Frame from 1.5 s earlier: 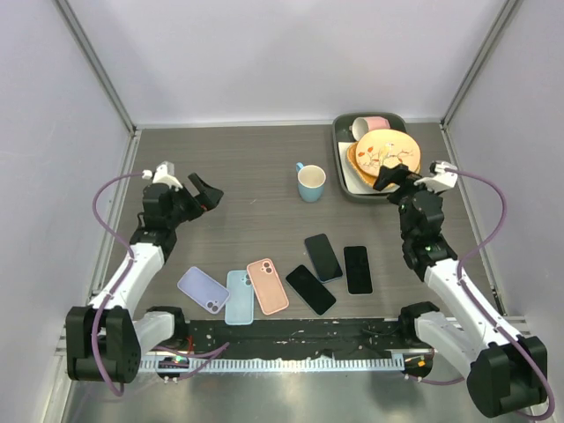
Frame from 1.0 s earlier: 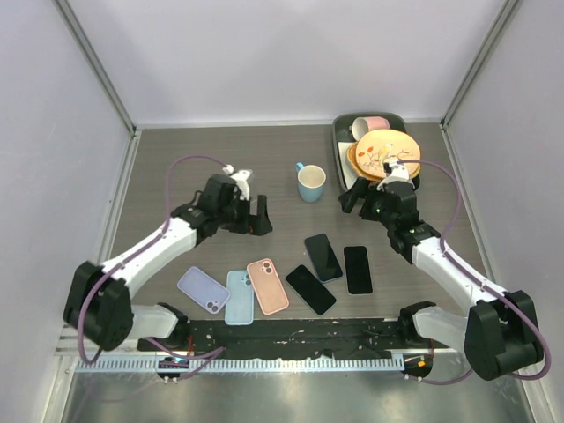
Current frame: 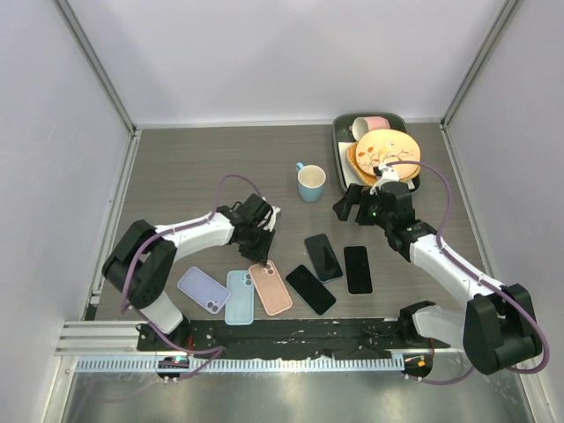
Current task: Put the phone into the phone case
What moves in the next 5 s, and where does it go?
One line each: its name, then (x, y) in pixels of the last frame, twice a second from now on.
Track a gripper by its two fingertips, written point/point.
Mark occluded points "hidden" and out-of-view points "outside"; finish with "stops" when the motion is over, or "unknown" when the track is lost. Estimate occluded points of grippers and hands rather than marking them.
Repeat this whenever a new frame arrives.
pink phone case: (271, 287) (262, 250) (256, 221) (256, 227) stops
dark phone with blue edge: (323, 257) (326, 254) (329, 251) (329, 251) (328, 251) (326, 248) (319, 245) (315, 241) (315, 238) stops
black phone: (310, 289) (312, 283) (314, 278) (314, 278) (314, 278) (314, 278) (313, 279) (313, 279) (314, 281) (317, 285) (319, 286)
robot's left gripper: (261, 263)/(265, 264) (249, 234)/(250, 234) (232, 220)/(236, 219) (239, 213)/(254, 209) (290, 218)/(302, 219) (316, 225)/(327, 227) (301, 233)/(310, 234) (286, 232)/(298, 233) (290, 231)/(298, 231) (299, 249)/(308, 250) (294, 238)/(305, 240)
robot's right gripper: (335, 207)/(360, 209) (332, 205)/(358, 207) (326, 210)/(351, 212) (318, 231)/(343, 231) (322, 259)/(343, 267) (318, 259)/(337, 270) (321, 250)/(345, 256) (318, 242)/(342, 247) (314, 227)/(337, 231) (308, 210)/(332, 214) (323, 222)/(349, 226)

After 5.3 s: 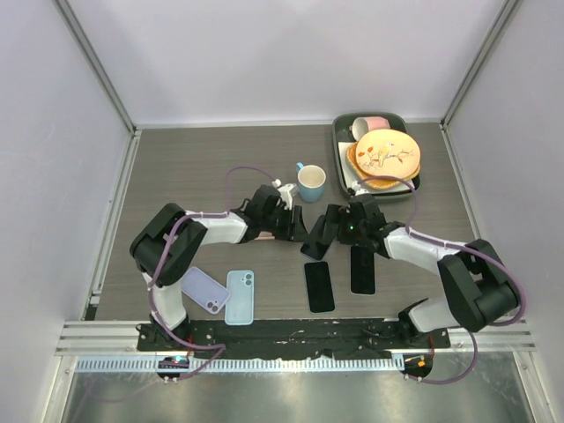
dark phone with blue edge: (319, 238) (328, 240) (326, 240) (322, 238) (313, 233) (316, 233) (316, 233) (315, 237) (314, 245) (314, 249) (314, 249)
robot's left gripper: (300, 237)/(310, 239) (321, 251)/(329, 252) (297, 224)/(309, 227) (306, 218)/(315, 220) (293, 226)/(300, 227) (288, 226)/(300, 227) (293, 227)/(302, 227) (295, 226)/(302, 224) (311, 233)/(312, 233) (303, 228)/(309, 228) (279, 253)/(289, 252)
robot's right gripper: (319, 234)/(343, 237) (309, 221)/(330, 224) (319, 223)/(344, 226) (322, 256)/(345, 263) (314, 237)/(337, 242) (319, 230)/(344, 234) (318, 226)/(341, 231) (322, 221)/(341, 229) (318, 228)/(335, 236) (324, 232)/(343, 240) (327, 234)/(345, 240)

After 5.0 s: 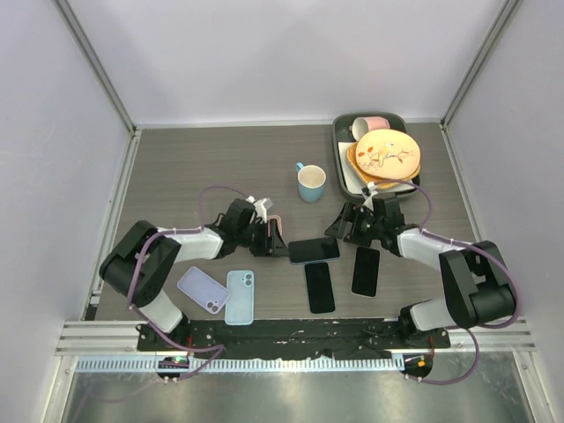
dark phone with blue edge: (314, 249) (316, 249) (318, 248) (315, 247) (313, 250) (317, 261) (318, 257) (298, 221) (294, 218) stops
robot's left gripper: (280, 254)/(289, 253) (290, 251)/(297, 249) (293, 250)/(299, 247) (289, 245)/(296, 243) (288, 244)/(293, 243) (299, 262)/(303, 262) (303, 263)/(306, 262) (284, 222)/(286, 222) (273, 218)/(274, 219) stops
robot's right gripper: (326, 233)/(344, 239) (320, 228)/(335, 233) (321, 225)/(336, 231) (321, 229)/(337, 235) (320, 231)/(335, 237) (320, 243)/(335, 249) (322, 245)/(338, 251) (322, 207)/(339, 209) (323, 201)/(332, 198) (311, 221)/(316, 219) (313, 215)/(313, 214)

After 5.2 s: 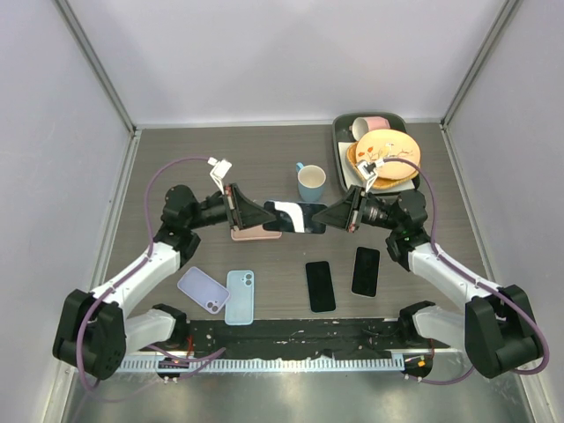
pink phone case: (256, 227) (256, 227) (257, 227) (258, 227) (268, 233) (276, 239) (281, 244) stops
dark phone with blue edge: (294, 217) (302, 215) (307, 217) (312, 220) (313, 222) (311, 221) (309, 220) (308, 221) (297, 225) (287, 226) (285, 228)
robot's left gripper: (275, 215)/(275, 216) (249, 199)/(264, 199) (223, 223)/(242, 219) (233, 227)/(240, 227) (241, 228)/(241, 228) (258, 242)/(259, 241) (247, 241)/(263, 239) (246, 238)/(263, 236) (236, 217)/(253, 217) (228, 211)/(246, 211) (230, 214)/(248, 214)
robot's right gripper: (313, 217)/(313, 217) (315, 215)/(316, 215) (325, 218)/(326, 218) (326, 221)/(327, 221) (326, 221)/(327, 221) (323, 220)/(324, 221) (322, 219)/(324, 219) (322, 219)/(323, 219) (305, 229)/(307, 229) (299, 224)/(300, 224) (296, 225)/(297, 226)

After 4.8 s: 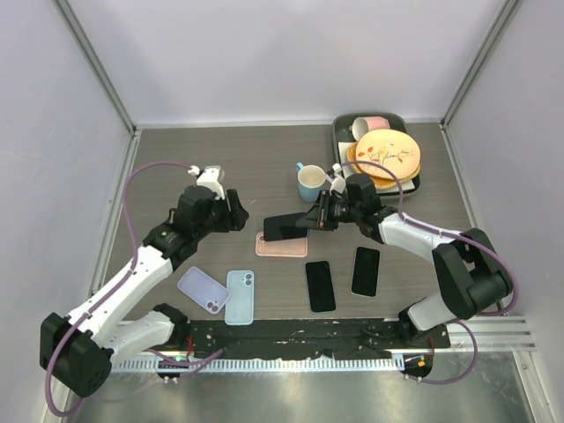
dark phone with blue edge: (285, 226) (284, 231) (283, 235) (283, 239) stops
robot's left gripper: (230, 213)/(247, 213) (234, 216)/(251, 216) (234, 218)/(251, 218) (235, 220)/(252, 220) (236, 224)/(252, 224) (242, 229)/(258, 230) (254, 234)/(268, 236) (267, 237)/(280, 240) (277, 238)/(288, 241) stops
robot's right gripper: (297, 225)/(298, 225) (296, 234)/(298, 235) (295, 234)/(296, 234) (295, 238)/(297, 238) (294, 239)/(295, 240) (292, 239)/(293, 240) (293, 240)/(295, 241) (293, 240)/(296, 241) (293, 242)/(298, 244) (291, 242)/(300, 243) (293, 242)/(305, 239)

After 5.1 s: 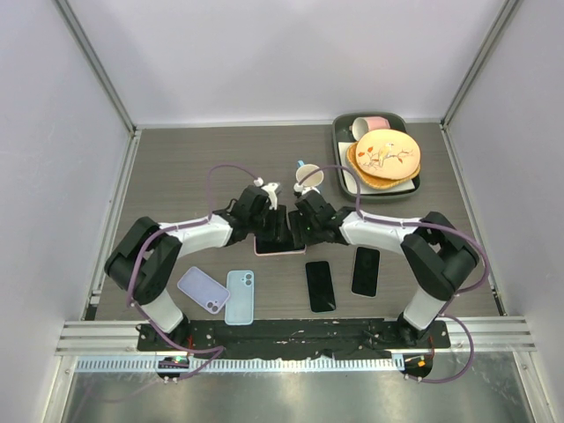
robot's left gripper: (279, 236)/(291, 237) (279, 235)/(291, 236) (263, 239)/(276, 240) (262, 238)/(275, 239) (264, 237)/(277, 238) (265, 241)/(278, 242) (269, 242)/(282, 243) (267, 240)/(282, 242) (255, 231)/(271, 231) (247, 238)/(261, 234) (256, 235)/(268, 232)
robot's right gripper: (294, 243)/(310, 239) (296, 239)/(317, 234) (307, 236)/(323, 239) (304, 243)/(311, 246) (304, 244)/(308, 245) (303, 245)/(307, 246) (299, 246)/(306, 247) (299, 248)/(306, 247) (299, 247)/(307, 245) (305, 252)/(316, 250) (302, 246)/(311, 246)

